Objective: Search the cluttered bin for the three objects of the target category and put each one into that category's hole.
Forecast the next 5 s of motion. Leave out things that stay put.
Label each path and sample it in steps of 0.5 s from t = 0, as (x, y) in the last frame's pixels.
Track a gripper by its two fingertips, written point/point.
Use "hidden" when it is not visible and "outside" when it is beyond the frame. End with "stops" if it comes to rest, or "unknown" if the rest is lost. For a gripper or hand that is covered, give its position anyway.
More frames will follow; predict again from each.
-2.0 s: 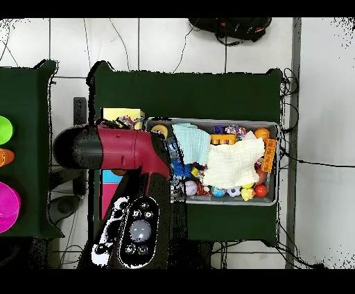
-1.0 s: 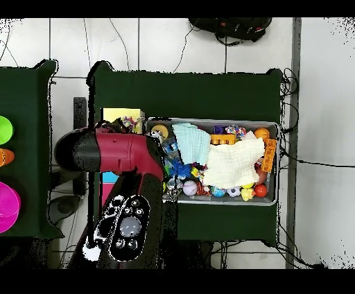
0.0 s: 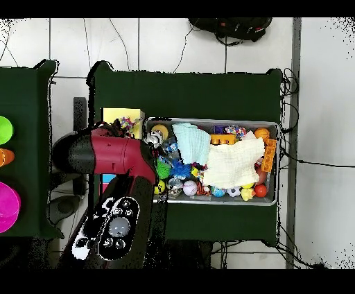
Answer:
gripper: (125, 128)/(125, 128) (126, 125)/(126, 125) (124, 126)/(124, 126) (122, 128)/(122, 128) (121, 124)/(121, 124) (119, 125)/(119, 125) (119, 124)/(119, 124) (119, 123)/(119, 123) (122, 122)/(124, 123) (122, 117)/(133, 123) (125, 121)/(136, 127)

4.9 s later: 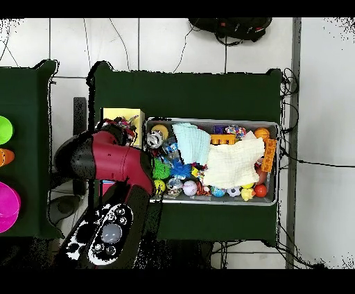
gripper: (124, 120)/(135, 126) (124, 122)/(135, 127) (121, 121)/(132, 127) (116, 122)/(127, 128) (120, 118)/(131, 124) (133, 103)/(144, 110) (133, 106)/(143, 112) (127, 106)/(138, 113) (126, 111)/(136, 117) (124, 112)/(135, 118) (116, 116)/(127, 122)

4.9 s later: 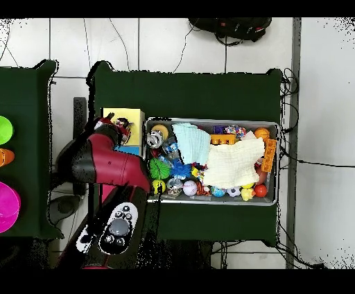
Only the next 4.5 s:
gripper: (117, 116)/(128, 121) (118, 117)/(129, 123) (127, 123)/(137, 129) (124, 127)/(134, 133) (121, 128)/(132, 134) (122, 128)/(133, 134) (132, 134)/(132, 134) (129, 135)/(129, 135) stops

